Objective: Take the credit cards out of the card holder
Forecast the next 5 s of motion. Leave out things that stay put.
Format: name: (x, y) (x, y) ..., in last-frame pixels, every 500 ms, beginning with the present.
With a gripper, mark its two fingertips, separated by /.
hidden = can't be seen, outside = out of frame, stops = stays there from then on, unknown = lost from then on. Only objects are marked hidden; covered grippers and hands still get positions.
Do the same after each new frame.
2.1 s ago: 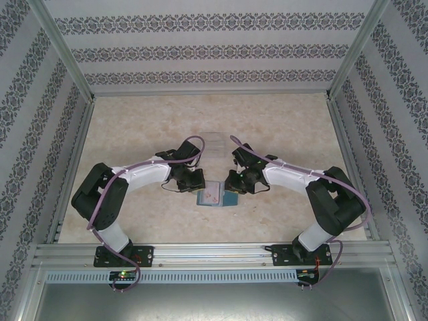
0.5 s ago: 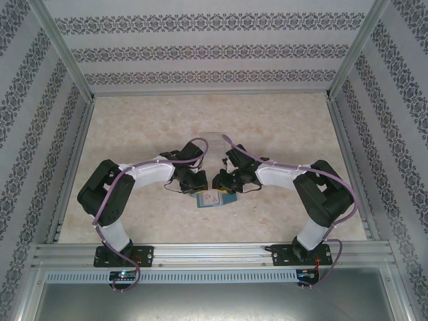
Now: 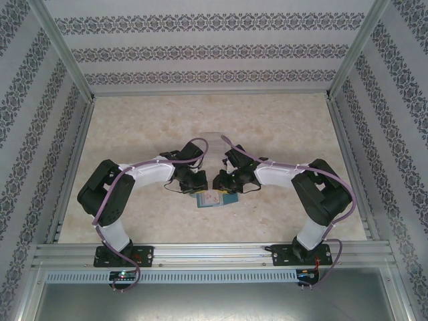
white floral credit card: (211, 193) (215, 193) (215, 193) (215, 193) (214, 193) (216, 192) (221, 191) (225, 191) (224, 190) (223, 188) (224, 179)
robot's left gripper: (204, 191)/(206, 190) (203, 191)/(205, 191) (203, 191)/(205, 191) (203, 191)/(205, 191) (203, 191)/(204, 191) (203, 191)/(204, 191) (203, 191)/(204, 191) (203, 191)/(204, 191) (203, 191)/(204, 191) (202, 190)/(204, 190) (200, 183)/(203, 182)
robot's right gripper: (214, 188)/(218, 190) (218, 188)/(222, 189) (218, 188)/(223, 189) (219, 188)/(223, 189) (216, 190)/(220, 191) (219, 189)/(221, 189) (229, 187)/(229, 187) (228, 186)/(229, 186) (222, 189)/(224, 189) (225, 188)/(226, 188) (225, 177)/(225, 177)

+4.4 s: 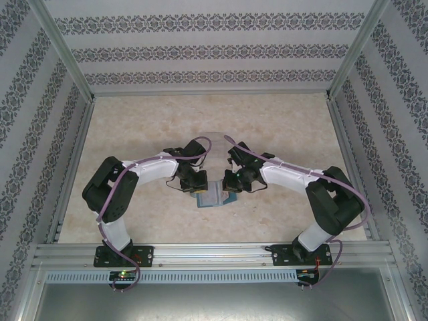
white floral credit card: (223, 190) (224, 180) (224, 171) (223, 161) (218, 150) (215, 146) (214, 150) stops
robot's left gripper: (203, 191)/(205, 190) (202, 183)/(204, 182) (192, 187)/(196, 186) (184, 187)/(187, 186) (178, 187)/(181, 186) (172, 187)/(175, 185) (171, 187)/(175, 186) (171, 187)/(174, 186) (172, 187)/(175, 185) (178, 184)/(181, 182) (190, 181)/(194, 180)
robot's right gripper: (225, 189)/(226, 189) (226, 180)/(226, 180) (221, 171)/(221, 171) (219, 156)/(219, 156) (216, 144)/(216, 143) (214, 145)/(214, 144) (216, 152)/(216, 152) (216, 149)/(216, 147) (217, 147)/(216, 143) (216, 145)/(218, 141) (215, 154)/(219, 152)

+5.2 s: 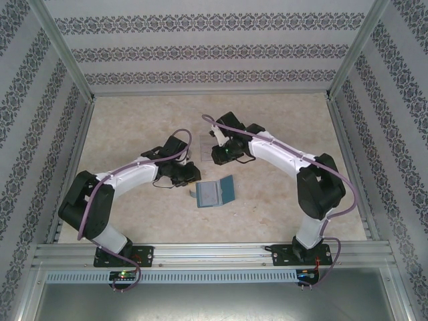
robot's left gripper: (197, 181)/(200, 180) (202, 184)/(204, 184) (198, 188)/(200, 187) (196, 192)/(196, 192) stops
robot's right gripper: (216, 159)/(220, 158) (218, 171)/(221, 171) (211, 178)/(214, 179) (207, 187)/(211, 188) (203, 190)/(207, 190) (203, 193)/(209, 193) (209, 192)/(216, 192) (211, 193)/(222, 192) (210, 192)/(222, 191) (203, 189)/(212, 189) (204, 192)/(217, 192)

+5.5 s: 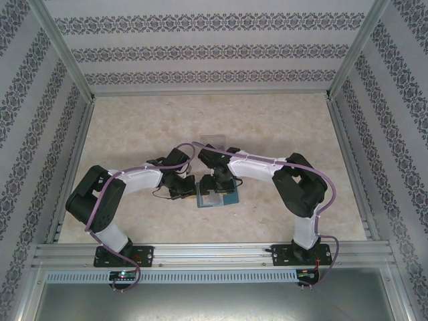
robot's left gripper: (195, 195)/(195, 195) (195, 195)/(195, 195) (195, 195)/(195, 195) (195, 195)/(195, 195) (196, 195)/(196, 195) (196, 195)/(196, 195) (195, 195)/(195, 195) (196, 192)/(196, 192) (200, 188)/(200, 187) (206, 191)/(206, 191) (206, 193)/(207, 193)
robot's right gripper: (206, 194)/(221, 193) (211, 193)/(225, 192) (220, 188)/(228, 188) (226, 188)/(227, 188) (230, 190)/(230, 189) (233, 192)/(240, 190) (236, 191)/(243, 190) (231, 186)/(236, 185) (218, 188)/(222, 189) (215, 188)/(219, 189) (213, 189)/(217, 190)

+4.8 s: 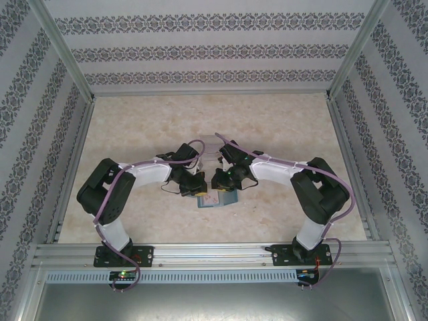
white floral credit card: (211, 193) (212, 193) (213, 193) (214, 193) (214, 193) (213, 193) (213, 193) (214, 193) (219, 192) (223, 191) (223, 191)
robot's right gripper: (214, 188)/(217, 189) (213, 190)/(217, 191) (217, 191)/(220, 191) (217, 188)/(221, 189) (217, 188)/(221, 189) (217, 190)/(222, 191) (217, 190)/(220, 190) (218, 188)/(218, 188) (226, 187)/(226, 187) (230, 184)/(230, 184) (226, 185)/(229, 185)

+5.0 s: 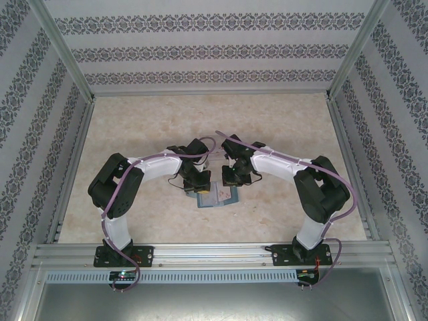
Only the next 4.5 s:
white floral credit card: (223, 191) (221, 191) (221, 191) (221, 191) (223, 189) (226, 181) (229, 173) (225, 163) (222, 152) (219, 144)
robot's left gripper: (208, 192)/(208, 192) (208, 192)/(208, 192) (208, 192)/(208, 192) (207, 192)/(208, 192) (206, 190)/(207, 190) (200, 186)/(200, 186) (193, 188)/(193, 188) (189, 189)/(189, 188) (187, 187)/(187, 187) (184, 186)/(184, 186)
robot's right gripper: (226, 185)/(229, 185) (221, 186)/(224, 187) (221, 187)/(224, 188) (222, 187)/(223, 187) (224, 186)/(225, 186) (227, 179)/(227, 179) (227, 170)/(227, 170) (227, 162)/(227, 161) (223, 148)/(223, 148) (217, 144)/(217, 144)

